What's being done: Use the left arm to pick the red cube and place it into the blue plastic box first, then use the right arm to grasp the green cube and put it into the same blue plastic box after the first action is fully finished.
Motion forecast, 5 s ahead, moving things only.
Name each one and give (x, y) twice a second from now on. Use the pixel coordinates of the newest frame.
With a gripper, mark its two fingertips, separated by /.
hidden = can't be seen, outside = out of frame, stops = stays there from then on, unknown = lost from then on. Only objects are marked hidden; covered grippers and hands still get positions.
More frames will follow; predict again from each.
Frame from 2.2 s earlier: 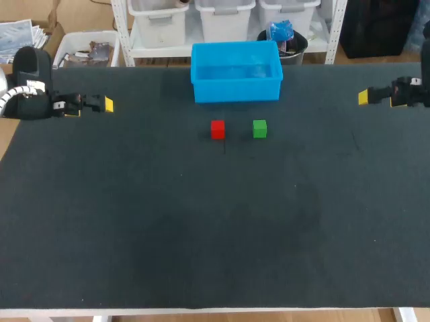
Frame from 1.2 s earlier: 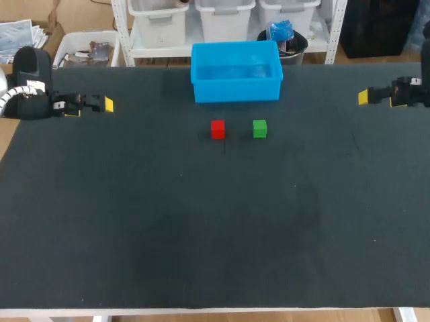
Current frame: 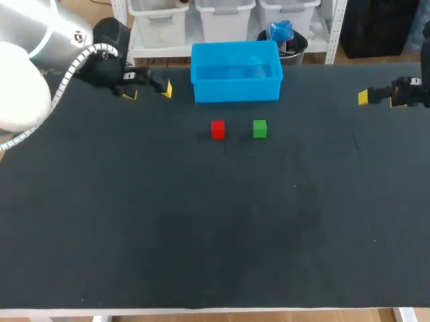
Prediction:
red cube: (218, 129) (218, 129) (218, 129) (218, 129) (218, 129) (218, 129) (218, 129) (218, 129) (217, 129) (218, 123) (216, 102)
robot's left gripper: (134, 95)/(167, 94) (135, 97)/(169, 96) (170, 100)/(208, 98) (178, 93)/(216, 93) (184, 105)/(223, 103) (197, 114)/(235, 113) (194, 124)/(231, 122) (197, 131)/(233, 130) (201, 132)/(229, 131) (210, 132)/(222, 132) (211, 96)/(224, 96)

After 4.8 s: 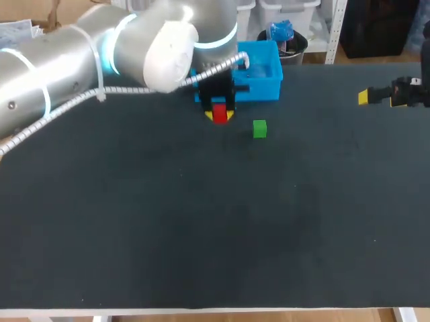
red cube: (220, 114) (211, 85) (197, 69) (188, 65) (207, 55) (224, 47) (222, 60) (220, 73) stops
robot's left gripper: (212, 118)/(224, 118) (207, 81)/(220, 82) (184, 66)/(196, 69) (181, 65)/(191, 68) (199, 53)/(208, 57) (215, 45)/(224, 50) (215, 58)/(224, 62) (214, 61)/(228, 68) (209, 42)/(234, 55) (189, 44)/(213, 57) (163, 59)/(189, 73)

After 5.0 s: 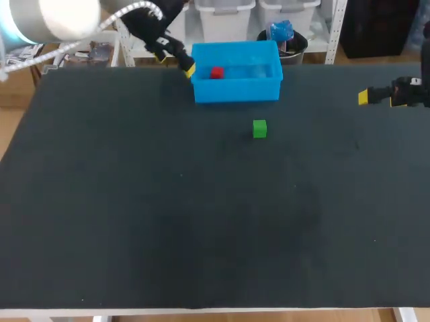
robot's left gripper: (163, 59)/(189, 73) (125, 90)/(152, 106) (104, 109)/(128, 127) stops
robot's right gripper: (362, 101)/(392, 104) (362, 101)/(392, 104) (362, 101)/(392, 104) (362, 101)/(391, 103) (319, 90)/(352, 86) (295, 90)/(329, 86) (295, 92)/(331, 88) (267, 106)/(305, 103) (250, 114)/(288, 109) (252, 116)/(289, 112) (251, 128)/(287, 124)

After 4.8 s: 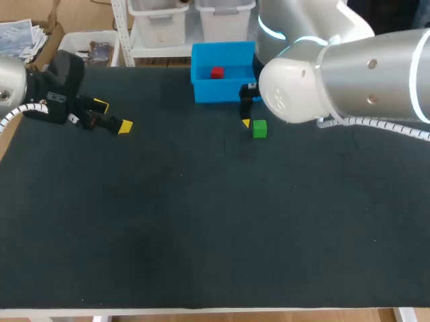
green cube: (259, 129) (259, 129) (259, 129) (263, 128) (264, 113) (264, 94) (263, 78) (260, 79) (259, 75) (254, 66) (252, 62)
robot's right gripper: (251, 125)/(287, 121) (249, 127)/(284, 122) (245, 131)/(279, 126) (256, 132)/(273, 129) (258, 121)/(270, 119) (265, 90)/(278, 88) (255, 79)/(268, 79) (254, 81)/(266, 81) (254, 77)/(266, 77) (248, 66)/(260, 66) (247, 59)/(258, 60)

